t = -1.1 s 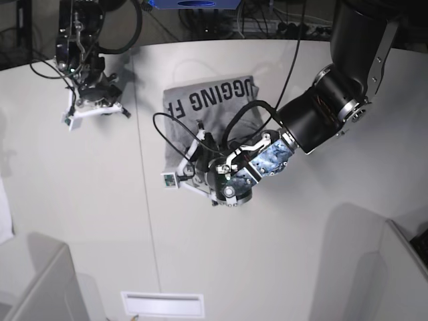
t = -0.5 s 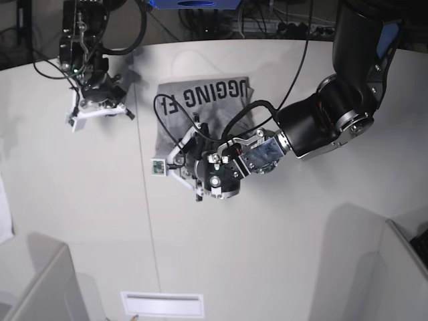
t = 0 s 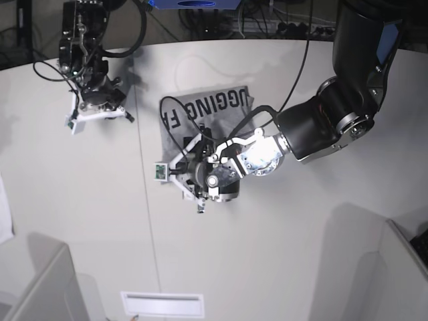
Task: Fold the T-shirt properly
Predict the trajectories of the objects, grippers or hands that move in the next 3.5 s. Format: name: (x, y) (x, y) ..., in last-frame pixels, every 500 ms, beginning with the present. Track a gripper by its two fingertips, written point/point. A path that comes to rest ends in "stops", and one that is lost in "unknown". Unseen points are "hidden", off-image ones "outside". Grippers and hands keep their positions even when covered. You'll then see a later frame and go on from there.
robot's left gripper: (188, 176)/(188, 153) (215, 233)/(196, 198) (288, 179)/(288, 178) (323, 112)/(323, 112) (316, 12)/(316, 12) outside outside (267, 3)/(267, 3)
robot's right gripper: (111, 120)/(111, 119) (101, 129)/(100, 128) (86, 130)/(86, 129) (56, 95)/(55, 95) (80, 33)/(80, 33) outside outside outside

